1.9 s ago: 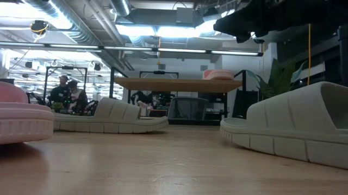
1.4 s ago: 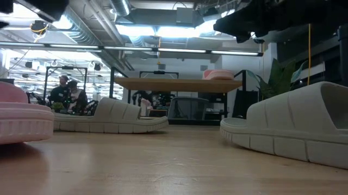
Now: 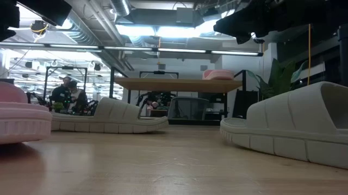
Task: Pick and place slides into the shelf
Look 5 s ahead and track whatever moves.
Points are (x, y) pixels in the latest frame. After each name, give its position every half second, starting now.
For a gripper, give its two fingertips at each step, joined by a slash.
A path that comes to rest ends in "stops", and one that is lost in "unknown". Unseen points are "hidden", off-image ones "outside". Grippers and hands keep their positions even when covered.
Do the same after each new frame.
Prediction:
pink slide sandal: (15, 114) (12, 114) (10, 114) (7, 113) (3, 113) (3, 112) (2, 111) (2, 108) (11, 85) (44, 49) (90, 22)
robot's left gripper: outside outside outside outside outside outside outside outside outside (45, 27)/(45, 27) outside
robot's right gripper: (216, 24)/(214, 27) (216, 24)/(214, 27) (216, 24)/(214, 27) (216, 24)/(214, 28) (216, 24)/(214, 28) (216, 24)/(214, 28) (216, 24)/(214, 28) (216, 24)/(214, 28) (216, 24)/(214, 28) outside/(223, 0) outside

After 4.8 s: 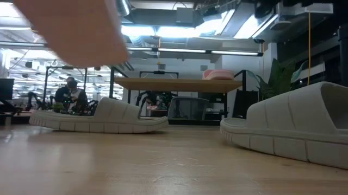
pink slide sandal: (76, 24) (111, 19) (135, 20) (153, 25) (170, 29) (176, 36) (180, 46) (185, 56) (187, 63) (187, 66) (189, 69)
robot's left gripper: (81, 1)/(81, 1) outside (136, 17)/(136, 17) (164, 16)/(164, 16) (167, 25)/(167, 25) (173, 33)/(173, 33) (181, 37)/(181, 37) (183, 46)/(183, 46) (183, 54)/(183, 54) (182, 60)/(182, 60) (183, 61)/(183, 61)
robot's right gripper: outside outside outside (306, 3)/(296, 8) outside/(296, 4) outside/(296, 4) outside/(295, 3) (305, 2)/(296, 6) stops

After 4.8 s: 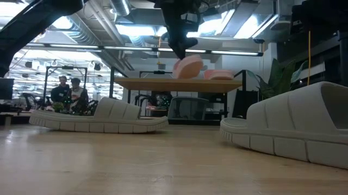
pink slide sandal: (188, 68) (190, 71) (191, 72) stops
robot's left gripper: (183, 60)/(183, 60) (185, 66)/(185, 66) (186, 67)/(186, 67) (188, 66)/(188, 66) (189, 67)/(190, 67) (191, 65)/(193, 66) (193, 60)/(195, 62) (191, 47)/(192, 48) (179, 18)/(180, 18) (205, 17)/(205, 17) (191, 5)/(191, 5)
robot's right gripper: (305, 3)/(296, 7) (305, 3)/(296, 7) (305, 3)/(296, 7) (305, 3)/(296, 7) (305, 3)/(296, 7) (305, 4)/(296, 8) (306, 7)/(296, 11) (306, 10)/(296, 14) (306, 7)/(296, 11) outside outside

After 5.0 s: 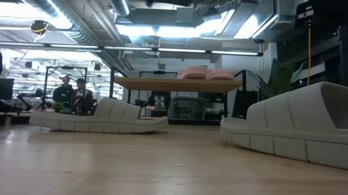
robot's left gripper: (191, 5)/(191, 5) (143, 5)/(143, 5) (128, 14)/(128, 14) (128, 15)/(128, 15) (128, 15)/(128, 15) (128, 15)/(128, 15) (128, 15)/(128, 15) (128, 15)/(128, 15) (128, 2)/(128, 2) outside outside
robot's right gripper: outside outside outside outside outside outside outside outside outside outside outside/(274, 1)

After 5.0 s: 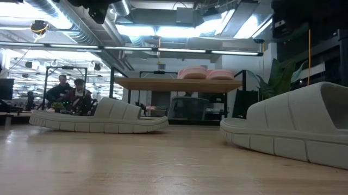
robot's left gripper: outside outside outside outside outside outside outside outside (131, 7)/(131, 7) (134, 20)/(134, 20) (134, 17)/(134, 17)
robot's right gripper: outside/(274, 1) outside outside outside (192, 40)/(189, 39) (184, 67)/(181, 66) (166, 75)/(165, 73) (165, 62)/(164, 62) (199, 8)/(198, 8) (249, 7)/(249, 8) (257, 16)/(256, 16)

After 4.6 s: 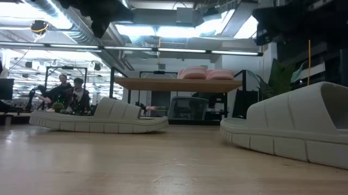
robot's left gripper: (134, 18)/(134, 18) (134, 18)/(134, 18) (134, 24)/(134, 24) (134, 26)/(135, 22) (133, 27)/(134, 19) (143, 34)/(143, 27) (146, 41)/(147, 36) (159, 45)/(160, 42) (122, 66)/(126, 63) (90, 86)/(95, 84) (99, 94)/(104, 89)
robot's right gripper: (254, 12)/(253, 12) (258, 15)/(257, 16) (259, 15)/(257, 16) (259, 15)/(257, 16) (259, 16)/(257, 17) (259, 15)/(257, 16) (259, 16)/(257, 17) (259, 16)/(257, 17) (259, 18)/(257, 19) stops

